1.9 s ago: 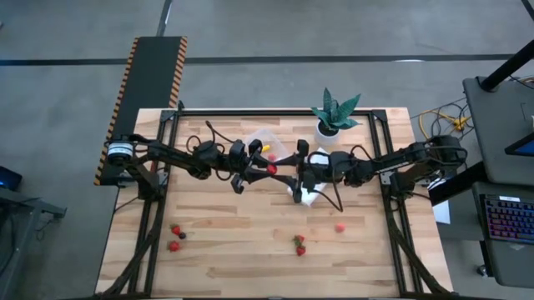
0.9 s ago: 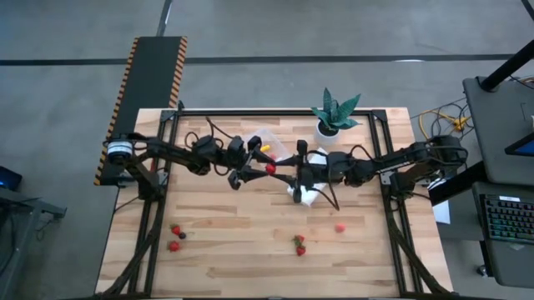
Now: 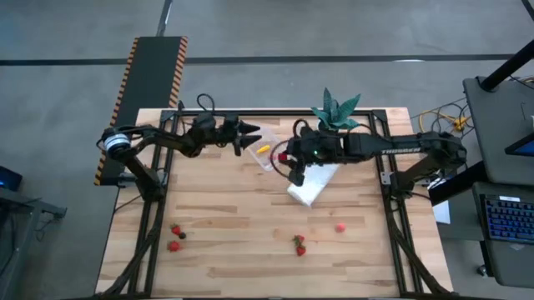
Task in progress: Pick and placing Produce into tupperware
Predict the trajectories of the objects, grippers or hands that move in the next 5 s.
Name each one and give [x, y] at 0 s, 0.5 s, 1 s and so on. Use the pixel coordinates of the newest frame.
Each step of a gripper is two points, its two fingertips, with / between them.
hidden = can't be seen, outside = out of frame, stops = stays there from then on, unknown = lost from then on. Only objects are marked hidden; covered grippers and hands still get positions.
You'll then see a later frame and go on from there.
red strawberry: [282, 157] [271, 150] [264, 151] stops
robot's left gripper: [259, 128]/[261, 136] [236, 122]/[242, 131] [220, 124]/[225, 134] [218, 125]/[222, 135] [218, 125]/[222, 134] [219, 126]/[224, 135] [222, 129]/[226, 137] [231, 146]/[233, 155] [240, 171]/[242, 177] [226, 200]/[233, 206] [199, 217]/[207, 227]
robot's right gripper: [280, 160]/[283, 154] [269, 153]/[272, 147] [262, 153]/[265, 148] [264, 153]/[266, 148] [264, 155]/[267, 147] [265, 156]/[268, 147] [265, 170]/[268, 159] [272, 172]/[273, 160] [279, 173]/[279, 161] stops

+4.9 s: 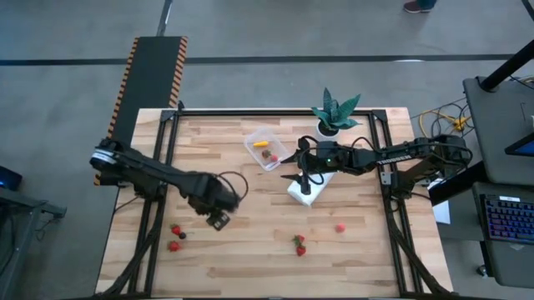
dark cherry: [182, 236] [182, 236] [182, 236] [182, 236] [182, 236] [183, 238] [190, 232] [215, 216] [239, 199] [255, 192] [260, 194]
robot's left gripper: [202, 211]/[210, 220] [187, 229]/[193, 240] [186, 229]/[191, 240] [185, 228]/[190, 240] [187, 231]/[190, 238] [189, 234]/[189, 234] [196, 229]/[196, 229] [219, 207]/[219, 207] [243, 197]/[243, 197] [258, 190]/[258, 190] [264, 192]/[264, 192]
robot's right gripper: [281, 175]/[281, 164] [281, 176]/[280, 164] [281, 175]/[280, 164] [281, 175]/[280, 164] [281, 175]/[281, 164] [281, 175]/[281, 164] [281, 175]/[281, 164] [280, 180]/[280, 168] [279, 186]/[277, 173] [275, 195]/[273, 179] [260, 201]/[258, 183]

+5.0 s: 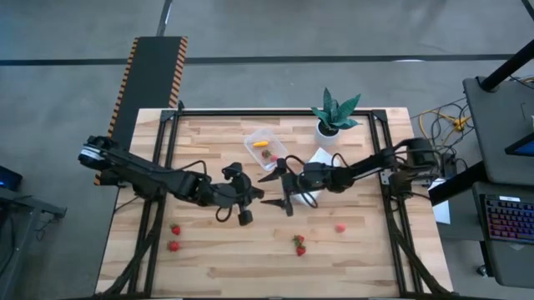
dark cherry: [260, 194] [261, 194] [261, 193] [261, 193] [261, 193] [259, 192] [265, 176] [275, 150] hidden hidden hidden
robot's left gripper: [264, 192]/[264, 192] [264, 191]/[264, 191] [264, 191]/[264, 191] [264, 191]/[264, 191] [264, 193]/[265, 197] [259, 187]/[260, 201] [240, 171]/[242, 185] [221, 154]/[226, 166] [216, 151]/[222, 163] stops
robot's right gripper: [260, 201]/[258, 183] [258, 204]/[254, 188] [257, 201]/[255, 191] [257, 199]/[256, 193] [257, 198]/[256, 193] [257, 197]/[256, 192] [262, 187]/[262, 182] [273, 156]/[275, 152] [268, 148]/[270, 144] [265, 144]/[267, 140] [265, 141]/[268, 138]

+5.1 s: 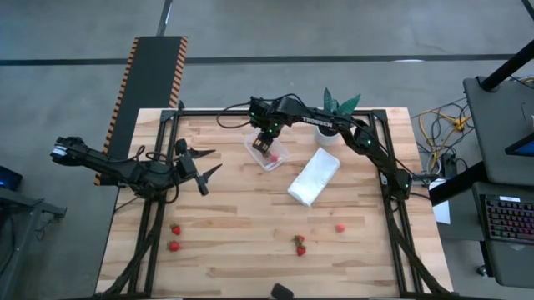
robot's left gripper: [216, 151]/[221, 163] [216, 151]/[221, 163] [215, 151]/[221, 163] [215, 151]/[221, 163] [215, 151]/[221, 163] [216, 151]/[221, 163] [218, 151]/[224, 163] [222, 151]/[228, 163] [245, 170]/[248, 183] [267, 189]/[268, 203] [268, 187]/[269, 202]
robot's right gripper: [264, 140]/[267, 137] [261, 141]/[263, 138] [258, 144]/[260, 141] [259, 146]/[263, 141] [259, 145]/[263, 138] [262, 154]/[266, 145] [270, 174]/[272, 165] [297, 198]/[300, 190] [314, 212]/[316, 201] [323, 222]/[323, 211] [342, 233]/[343, 221]

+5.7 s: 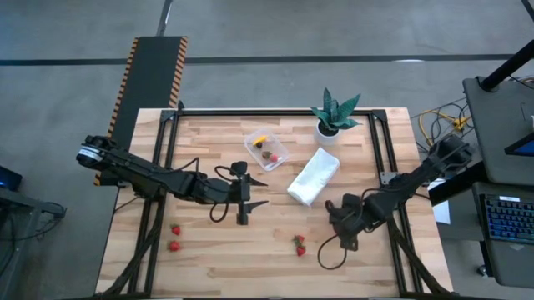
small pink fruit: hidden hidden hidden hidden hidden [321, 223] [307, 223] [305, 227] [298, 218] [287, 198] [277, 174]
robot's left gripper: [267, 185]/[268, 199] [267, 185]/[268, 199] [267, 185]/[268, 199] [267, 185]/[268, 199] [267, 185]/[267, 199] [266, 186]/[267, 200] [266, 186]/[267, 200] [266, 185]/[267, 199] [266, 185]/[265, 199] [250, 171]/[252, 185] [235, 163]/[238, 177]
robot's right gripper: [340, 234]/[341, 220] [343, 235]/[343, 222] [340, 234]/[341, 222] [340, 232]/[340, 225] [340, 233]/[340, 226] [318, 223]/[319, 216] [301, 232]/[298, 224] [308, 232]/[302, 227] [304, 231]/[298, 226] [286, 203]/[285, 197] [280, 173]/[282, 167]

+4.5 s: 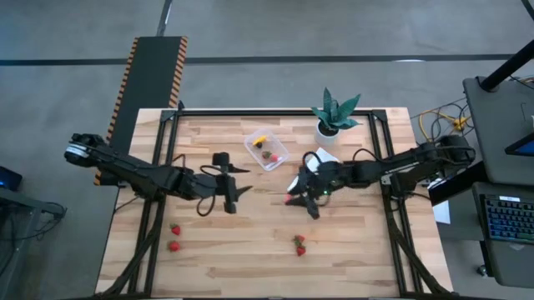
small pink fruit: [287, 198] [277, 174] [268, 149] hidden hidden hidden [267, 142] stops
robot's left gripper: [250, 171]/[252, 185] [235, 163]/[238, 177] [235, 164]/[238, 177] [235, 164]/[238, 177] [235, 164]/[238, 177] [235, 164]/[238, 177] [235, 164]/[238, 177] [236, 164]/[239, 177] [241, 170]/[246, 182] [235, 181]/[242, 187] [203, 213]/[214, 216]
robot's right gripper: [286, 203]/[285, 197] [280, 173]/[282, 167] [267, 156]/[269, 150] [263, 147]/[265, 142] [267, 148]/[269, 142] [267, 148]/[270, 139] [270, 158]/[272, 149] [274, 173]/[276, 164] [286, 181]/[287, 171] [292, 183]/[292, 174] [293, 184]/[293, 174]

